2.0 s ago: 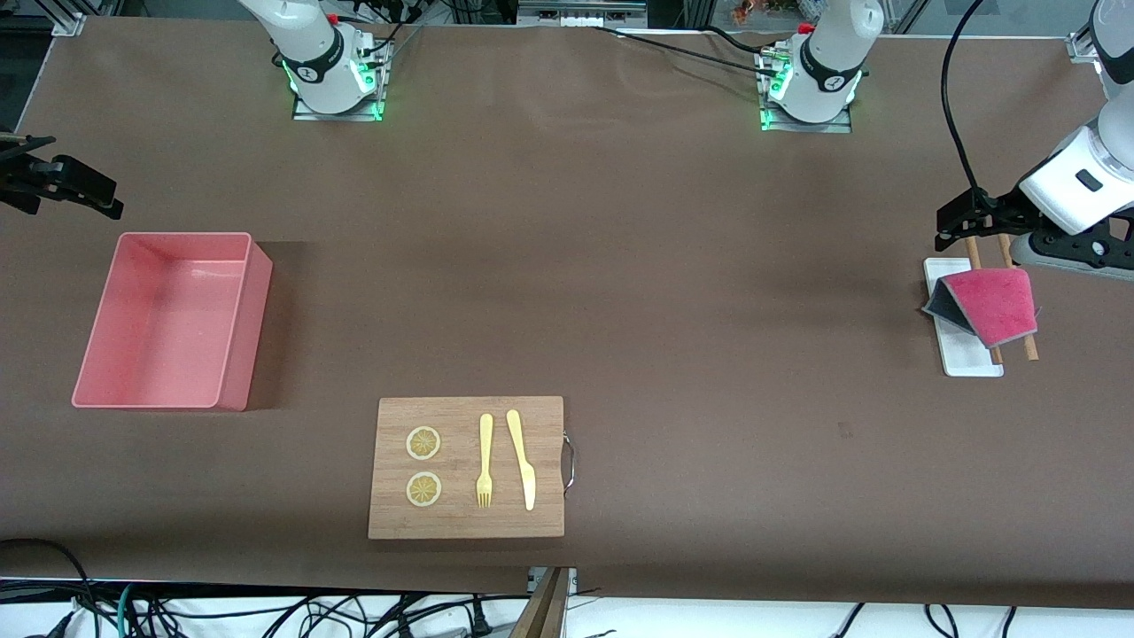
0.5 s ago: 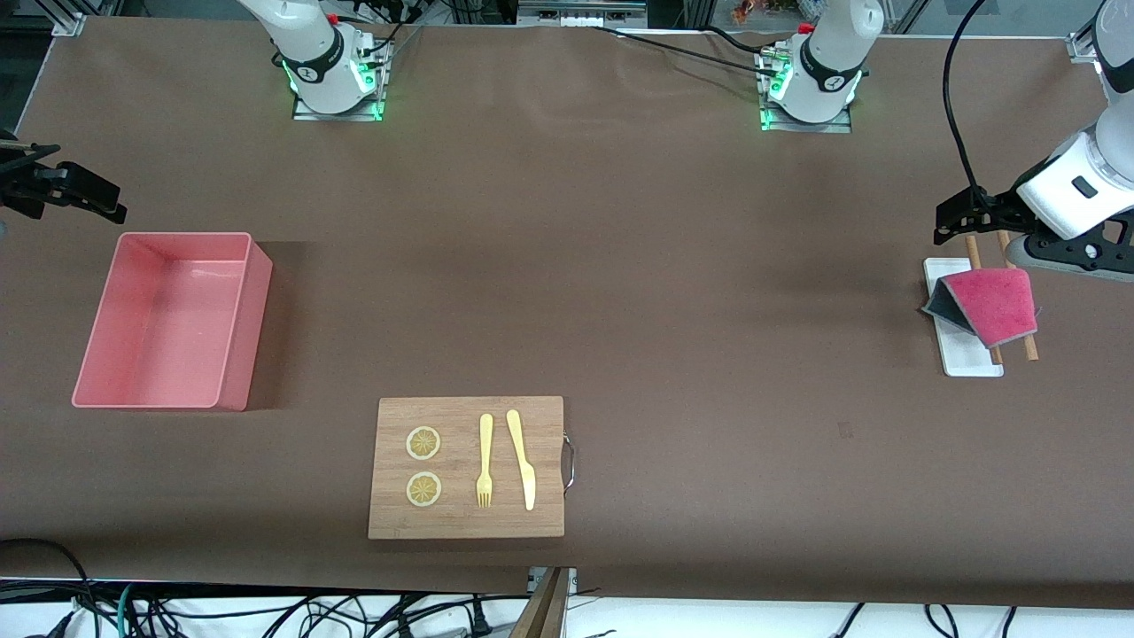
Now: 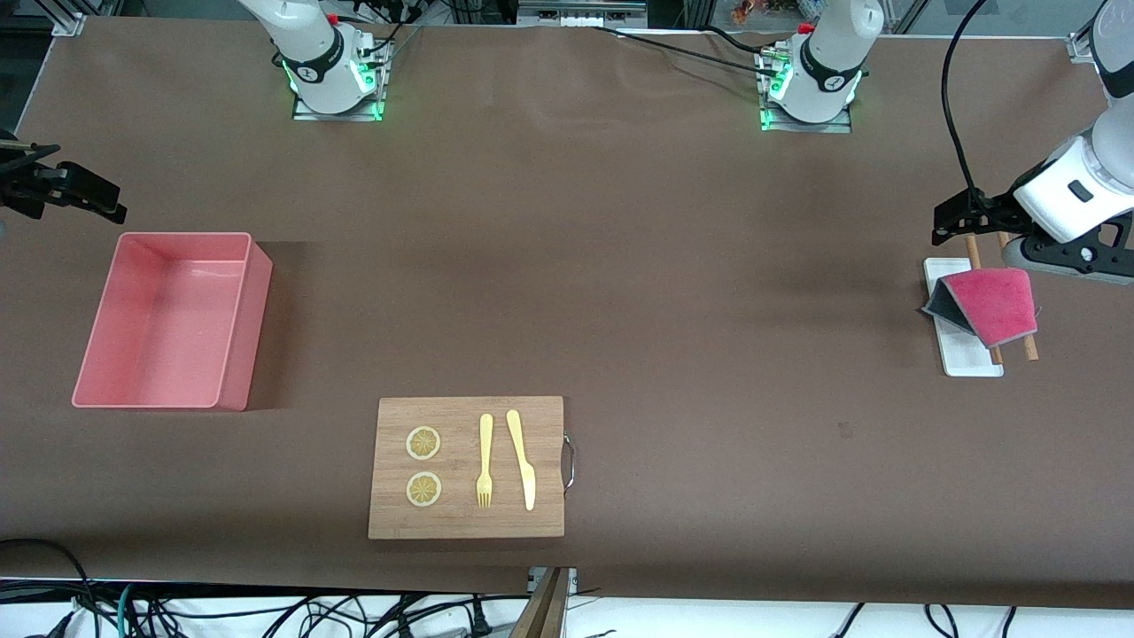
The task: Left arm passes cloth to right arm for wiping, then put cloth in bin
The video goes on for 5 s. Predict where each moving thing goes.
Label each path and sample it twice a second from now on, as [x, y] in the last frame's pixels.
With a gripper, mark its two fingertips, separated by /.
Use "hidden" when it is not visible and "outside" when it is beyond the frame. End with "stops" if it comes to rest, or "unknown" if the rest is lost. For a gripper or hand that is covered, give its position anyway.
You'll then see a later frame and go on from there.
pink and grey cloth: [985, 305] [985, 305] [985, 305] [985, 305] [985, 305] [985, 305] [985, 305] [985, 305] [985, 305] [1000, 306] [1014, 311]
robot's left gripper: [936, 239]/[1005, 250] [949, 244]/[1015, 252] [1034, 235]/[1092, 252] [1074, 246]/[1115, 269] [1057, 274]/[1080, 291] [1037, 299]/[1054, 311] [1026, 301]/[1039, 310] [1023, 310]/[1028, 314] [1030, 314]/[1031, 314] [1081, 313]/[1081, 313] [1126, 298]/[1127, 299]
robot's right gripper: [44, 212]/[119, 217] [44, 212]/[119, 217] [44, 212]/[119, 217] [44, 212]/[119, 217] [43, 213]/[118, 218] [42, 213]/[118, 218] [42, 214]/[117, 219] [42, 214]/[117, 219] [42, 215]/[117, 220] [45, 222]/[120, 226] [52, 236]/[125, 240]

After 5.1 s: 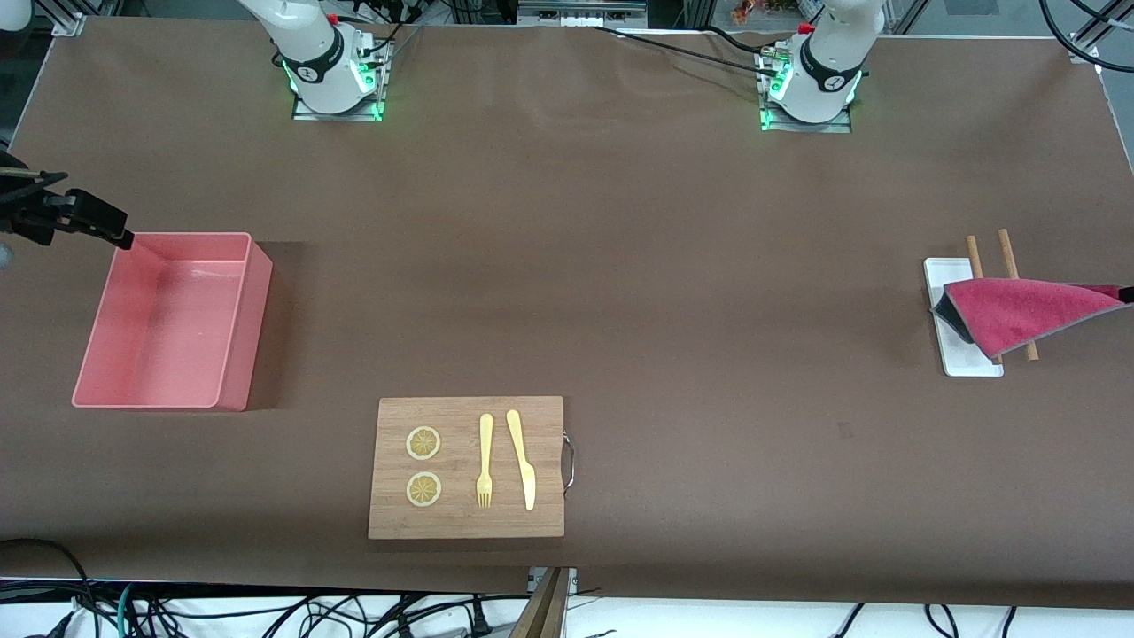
pink and grey cloth: [1015, 312] [953, 309] [831, 299] [680, 300] [541, 290] [491, 303] [470, 303] [471, 300] [471, 298] [483, 325] [496, 342]
robot's left gripper: [1123, 297]/[1123, 297] [1041, 277]/[1042, 277] [874, 258]/[875, 258] [680, 240]/[680, 240] [539, 240]/[540, 240] [465, 256]/[466, 256] [435, 247]/[436, 247] [437, 249]/[438, 249] [437, 250]/[438, 250] [431, 253]/[451, 254] [474, 265]/[524, 267]
robot's right gripper: [55, 240]/[128, 243] [169, 293]/[219, 298] [262, 304]/[306, 323] [334, 328]/[373, 355] [390, 341]/[422, 374] [425, 344]/[450, 381] [453, 332]/[476, 369] [462, 330]/[478, 353] [472, 337]/[473, 338] stops

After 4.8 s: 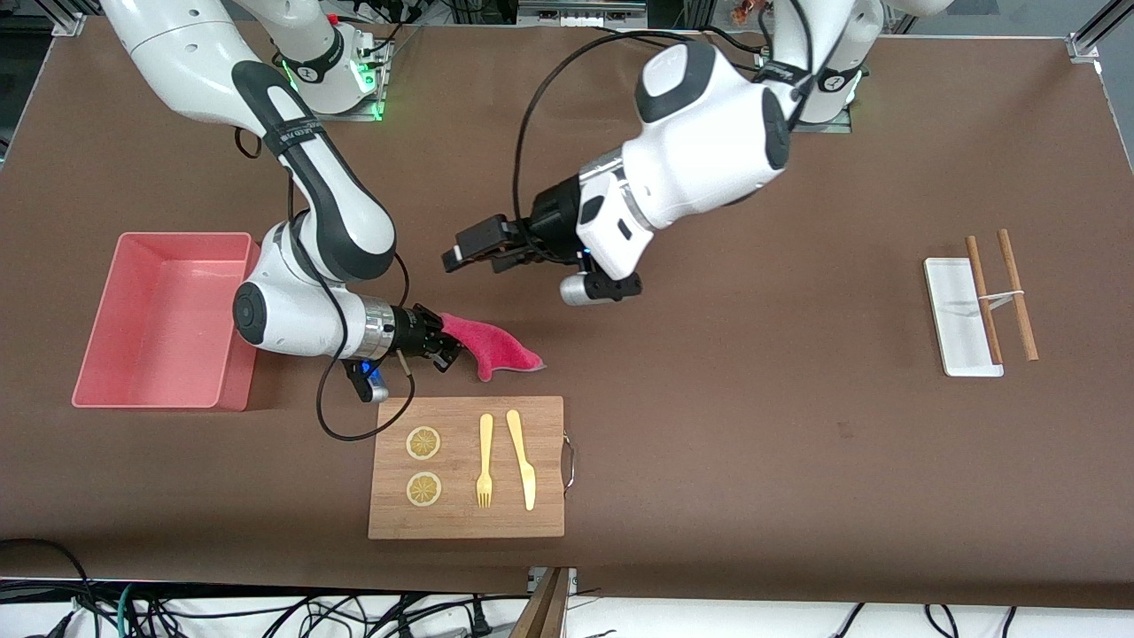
pink and grey cloth: [493, 347] [502, 331] [511, 314] [469, 321] [401, 338] [368, 341] [397, 341] [453, 340] [507, 339] [518, 340] [457, 345]
robot's left gripper: [444, 262]/[486, 262] [561, 264]/[617, 266] [722, 263]/[789, 258] [838, 255]/[908, 260] [885, 262]/[956, 271] [925, 243]/[998, 250] [920, 230]/[992, 236] stops
robot's right gripper: [467, 341]/[467, 342] [503, 319]/[503, 320] [498, 306]/[499, 307] [424, 337]/[425, 337] [344, 345]/[345, 345] [306, 350]/[307, 350] [377, 344]/[377, 344] [456, 346]/[456, 346] [508, 343]/[509, 344] [485, 338]/[486, 338] [394, 356]/[395, 356]

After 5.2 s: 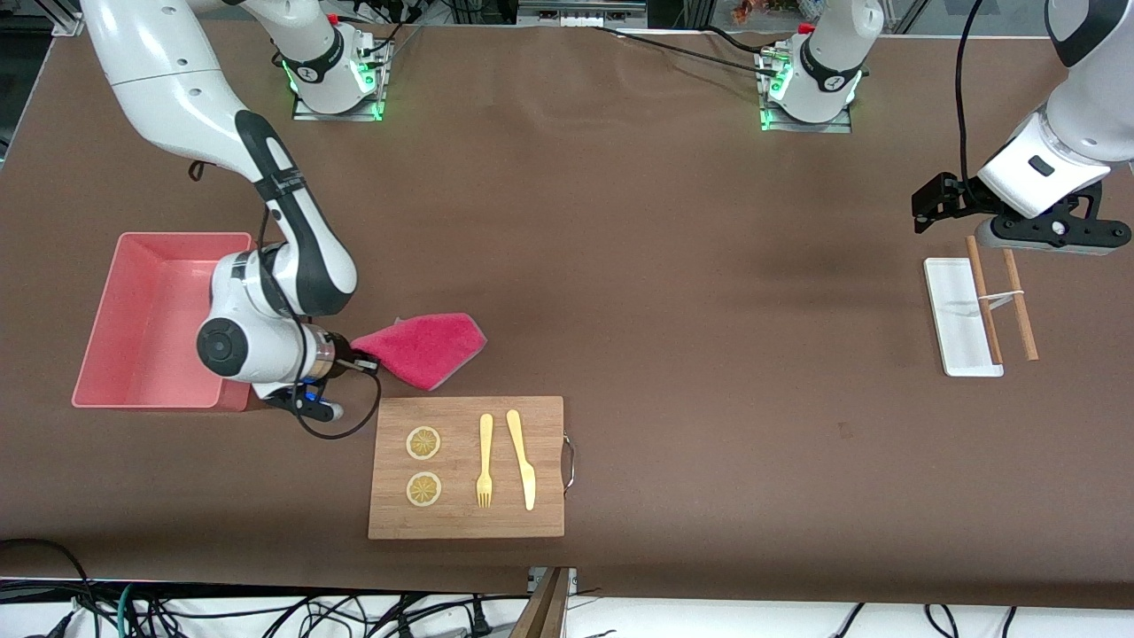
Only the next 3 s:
pink and grey cloth: [425, 347] [379, 347] [259, 304] [137, 259] [176, 293] [197, 311] [199, 316]
robot's right gripper: [369, 358]/[370, 359] [329, 350]/[330, 350] [211, 277]/[212, 277] [88, 244]/[89, 244] [148, 298]/[149, 298] [175, 328]/[188, 328] [84, 284]/[139, 282]

